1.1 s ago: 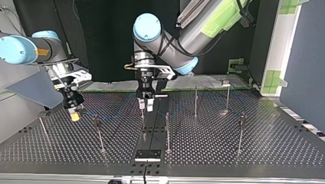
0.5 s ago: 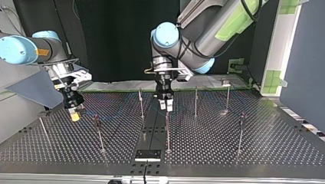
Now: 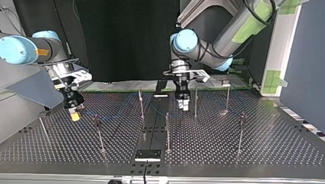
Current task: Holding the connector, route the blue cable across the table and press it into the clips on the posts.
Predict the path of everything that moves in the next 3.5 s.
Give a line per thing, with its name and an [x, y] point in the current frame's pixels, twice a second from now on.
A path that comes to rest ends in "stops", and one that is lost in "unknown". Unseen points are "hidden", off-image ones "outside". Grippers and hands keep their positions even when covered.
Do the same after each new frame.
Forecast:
robot's left gripper: [183, 107] [177, 91] [173, 73] [175, 54] [182, 48] stops

